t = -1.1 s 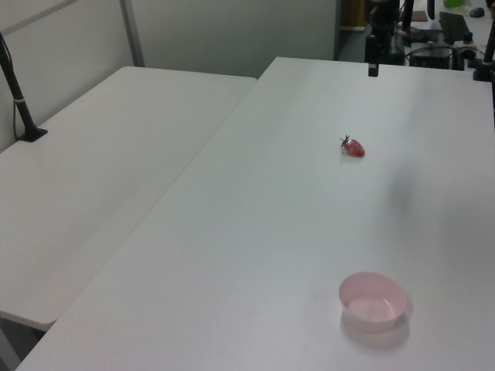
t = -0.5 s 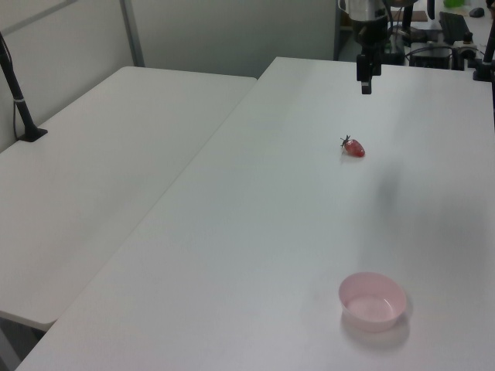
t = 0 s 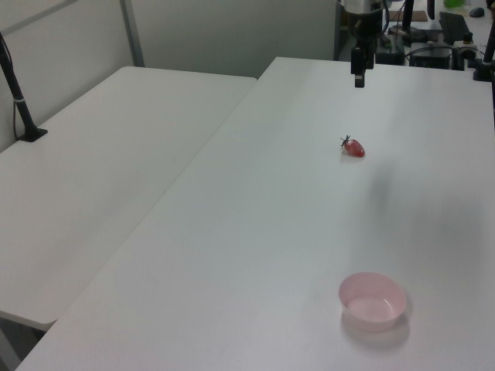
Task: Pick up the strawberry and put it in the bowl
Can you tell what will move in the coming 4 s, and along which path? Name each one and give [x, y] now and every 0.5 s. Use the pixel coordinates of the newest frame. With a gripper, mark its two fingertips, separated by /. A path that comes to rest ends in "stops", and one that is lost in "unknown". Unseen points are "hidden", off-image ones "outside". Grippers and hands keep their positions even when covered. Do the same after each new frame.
red strawberry: [353, 148] [353, 148] [353, 148] [353, 147] [352, 145] [351, 122] [351, 106] [360, 164] [370, 260]
gripper: [368, 70]/[360, 87] [352, 96]/[343, 113] [350, 125]/[342, 142] [353, 145]/[347, 159] [352, 149]/[349, 157] [350, 130]/[348, 136] [348, 96]/[348, 103] [350, 163]/[353, 173] [362, 268]/[366, 285]

